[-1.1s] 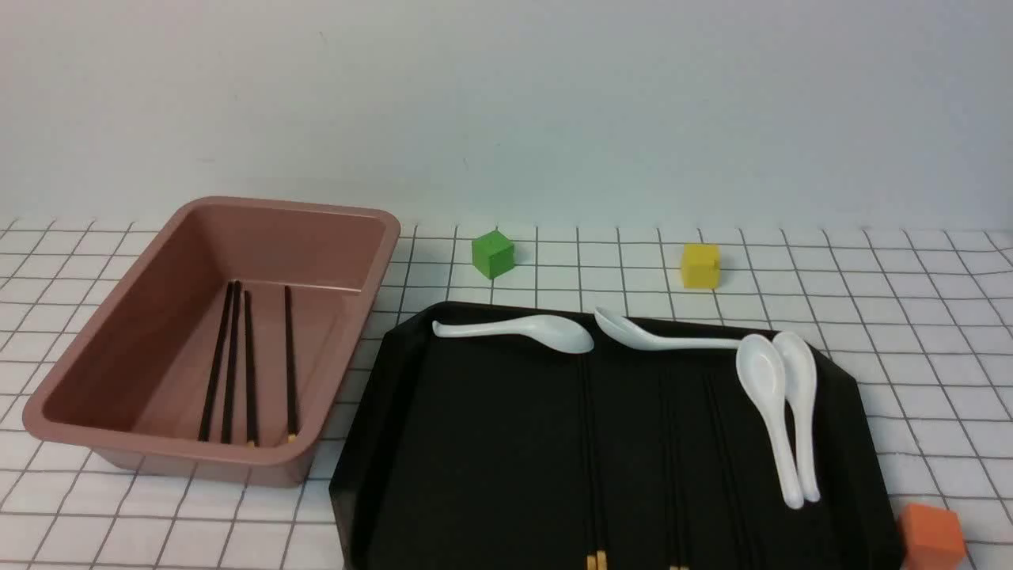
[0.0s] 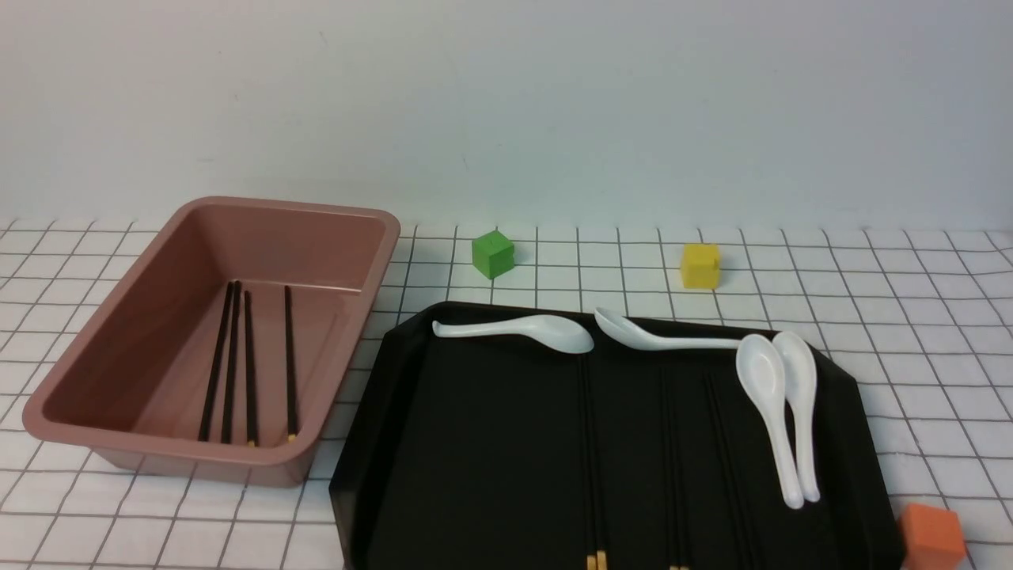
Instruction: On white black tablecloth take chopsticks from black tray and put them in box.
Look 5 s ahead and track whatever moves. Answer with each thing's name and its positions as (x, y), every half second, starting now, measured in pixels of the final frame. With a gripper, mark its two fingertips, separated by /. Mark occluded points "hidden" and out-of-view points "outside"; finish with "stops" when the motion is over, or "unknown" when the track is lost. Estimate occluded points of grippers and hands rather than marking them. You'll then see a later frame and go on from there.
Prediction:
pair of black gold-tipped chopsticks: (592, 464) (592, 464) (592, 464) (592, 464) (592, 464) (592, 464) (591, 463) (552, 443) (288, 325) (235, 337) (255, 358)
robot's left gripper: outside outside outside/(103, 564) outside outside (558, 513)/(606, 509) (579, 524)/(621, 523) (579, 494)/(596, 494) (293, 249)/(314, 247) (227, 355)/(247, 353) (185, 278)/(216, 277)

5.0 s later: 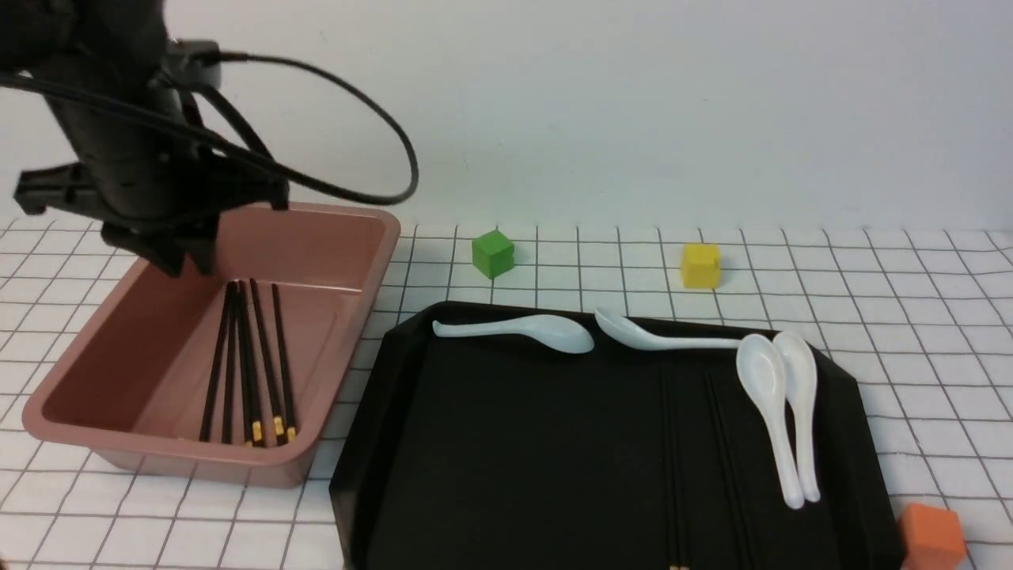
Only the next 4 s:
robot's left gripper: (180, 265)/(208, 263) outside (5, 483)/(5, 483) (8, 483)/(8, 483) outside outside stops

